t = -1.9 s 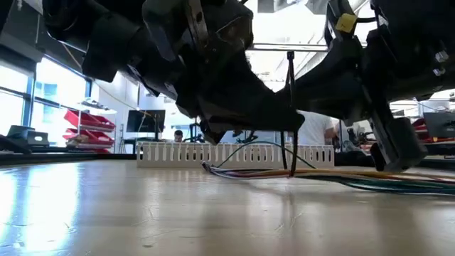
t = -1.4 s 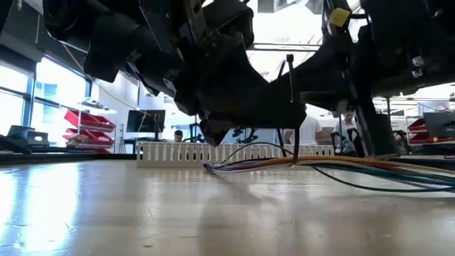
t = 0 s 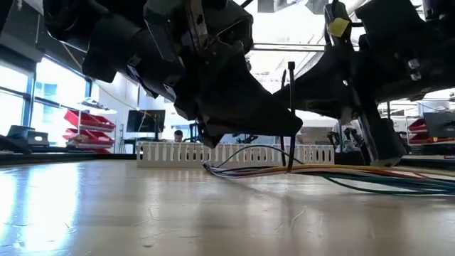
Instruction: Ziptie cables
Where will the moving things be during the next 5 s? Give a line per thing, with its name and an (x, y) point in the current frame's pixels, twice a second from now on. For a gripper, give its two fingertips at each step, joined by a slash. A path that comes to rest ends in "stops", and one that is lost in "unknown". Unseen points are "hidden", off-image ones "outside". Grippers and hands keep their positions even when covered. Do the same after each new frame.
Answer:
left gripper: (301, 124)/(297, 122) (301, 124)/(297, 122) (301, 124)/(297, 122) (302, 122)/(298, 120) (301, 124)/(297, 122) (299, 129)/(295, 127) (302, 124)/(298, 121) (302, 124)/(299, 122) (295, 131)/(292, 128) (299, 106)/(296, 104) (295, 102)/(292, 100)
right gripper: (272, 95)/(274, 99) (275, 94)/(276, 99) (277, 93)/(278, 98) (274, 87)/(276, 93) (274, 84)/(275, 91) (275, 83)/(276, 90) (273, 87)/(274, 93) (271, 90)/(273, 95) (275, 86)/(276, 92) (276, 90)/(277, 95) (277, 90)/(278, 96)

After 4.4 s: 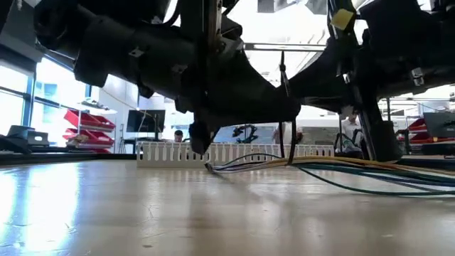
black zip tie: (287, 114) (287, 118) (287, 121) (287, 125) (287, 127) (287, 128) (287, 129) (285, 128) stops
bundle of multicolored cables: (334, 169) (335, 171) (335, 174) (336, 177) stops
left gripper: (300, 107)/(296, 105) (296, 103)/(293, 101) (292, 99)/(289, 97) (289, 95)/(286, 93) (289, 95)/(286, 92) (289, 94)/(286, 92) (289, 94)/(287, 91) (289, 94)/(286, 91) (289, 93)/(286, 90) (290, 95)/(287, 92) (291, 100)/(289, 98)
right gripper: (276, 90)/(277, 95) (277, 90)/(278, 96) (278, 90)/(279, 96) (279, 90)/(280, 96) (278, 88)/(279, 94) (276, 86)/(278, 92) (275, 84)/(277, 90) (269, 93)/(272, 105) (263, 103)/(266, 119) (261, 111)/(263, 126) (264, 114)/(265, 121)

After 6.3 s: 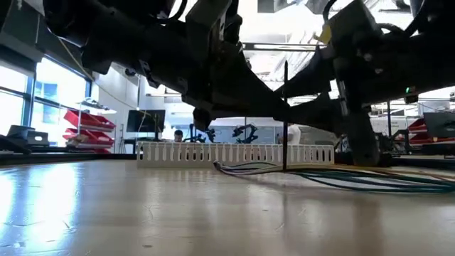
black zip tie: (285, 119) (285, 124) (284, 129) (284, 132) (286, 130) (286, 135) (286, 142) (282, 144) (279, 144) (280, 132) (279, 137)
left gripper: (290, 112)/(287, 109) (288, 112)/(286, 109) (287, 112)/(284, 109) (287, 112)/(284, 109) (289, 110)/(286, 107) (288, 112)/(285, 109) (272, 136)/(267, 130) (272, 147)/(264, 140) (289, 142)/(279, 136) (287, 126)/(283, 123) (289, 137)/(284, 134)
right gripper: (272, 94)/(274, 117) (274, 108)/(275, 124) (276, 122)/(276, 131) (276, 126)/(277, 132) (275, 117)/(277, 123) (274, 119)/(275, 125) (272, 117)/(275, 128) (271, 120)/(273, 131) (269, 124)/(272, 130) (270, 124)/(272, 132) (260, 124)/(264, 136)

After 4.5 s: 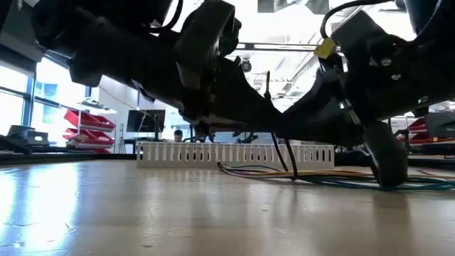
black zip tie: (280, 132) (279, 137) (280, 139) stops
left gripper: (287, 126)/(283, 123) (289, 137)/(284, 134) (288, 136)/(284, 134) (290, 135)/(287, 133) (292, 134)/(289, 131) (291, 133)/(288, 131) (291, 135)/(287, 132) (292, 135)/(288, 133) (293, 133)/(290, 131) (291, 134)/(288, 132) (290, 137)/(286, 135)
right gripper: (270, 124)/(272, 132) (260, 124)/(264, 136) (265, 121)/(268, 130) (266, 113)/(269, 120) (262, 105)/(266, 112) (259, 101)/(268, 114) (261, 112)/(266, 119) (258, 106)/(263, 111) (259, 104)/(267, 116) (259, 115)/(267, 126) (259, 113)/(265, 122)

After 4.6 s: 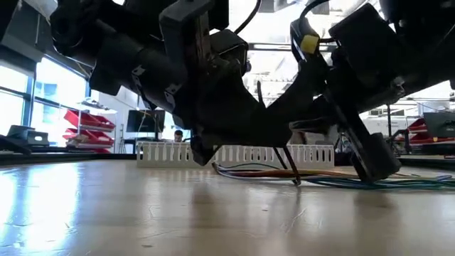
black zip tie: (277, 138) (277, 141) (277, 144) (276, 144) (275, 142) (273, 141) (273, 143) (273, 145) (272, 146) (271, 144) (274, 151)
left gripper: (291, 134)/(287, 132) (289, 138)/(286, 135) (288, 141)/(285, 139) (287, 143)/(284, 140) (286, 144)/(283, 142) (286, 145)/(282, 143) (285, 146)/(282, 144) (284, 147)/(281, 145) (284, 149)/(280, 147) (284, 149)/(280, 147) (280, 154)/(277, 151)
right gripper: (259, 117)/(267, 128) (259, 112)/(264, 121) (258, 107)/(261, 113) (259, 109)/(263, 119) (261, 114)/(267, 127) (262, 119)/(269, 133) (259, 122)/(263, 128) (256, 119)/(259, 125) (255, 113)/(258, 123) (257, 105)/(262, 125) (263, 137)/(267, 143)

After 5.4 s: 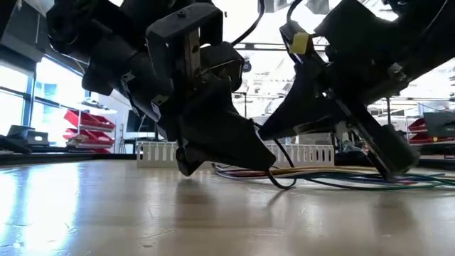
black zip tie: (272, 152) (258, 147) (254, 145) (257, 139) (254, 135) (249, 138) (247, 137) (246, 137) (250, 133) (257, 123) (264, 110)
left gripper: (275, 159)/(272, 157) (268, 148)/(264, 146) (267, 146)/(263, 144) (268, 144)/(264, 142) (264, 143)/(261, 140) (259, 144)/(256, 141) (256, 144)/(254, 141) (255, 144)/(253, 141) (256, 148)/(253, 145) (252, 157)/(249, 154) (254, 157)/(251, 154)
right gripper: (259, 132)/(262, 137) (250, 121)/(253, 126) (249, 103)/(253, 111) (260, 79)/(264, 98) (261, 66)/(264, 96) (241, 71)/(254, 110) (235, 85)/(245, 112) (232, 101)/(236, 110) (242, 102)/(245, 109) (257, 89)/(260, 97) (272, 68)/(274, 77)

